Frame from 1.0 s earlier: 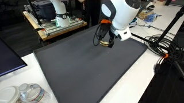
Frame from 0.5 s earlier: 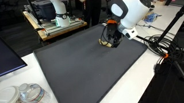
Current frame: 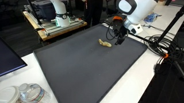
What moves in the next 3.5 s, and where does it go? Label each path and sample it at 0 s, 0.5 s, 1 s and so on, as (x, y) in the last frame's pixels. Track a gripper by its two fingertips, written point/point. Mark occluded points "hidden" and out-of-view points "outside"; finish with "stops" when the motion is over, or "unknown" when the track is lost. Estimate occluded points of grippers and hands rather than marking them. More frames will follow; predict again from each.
gripper: (115, 44)/(116, 37) (117, 41)/(118, 35) (116, 39)/(119, 34) (116, 36)/(120, 35) (115, 32)/(120, 33) (113, 29)/(119, 29) (109, 28)/(115, 28) (104, 30)/(109, 28)

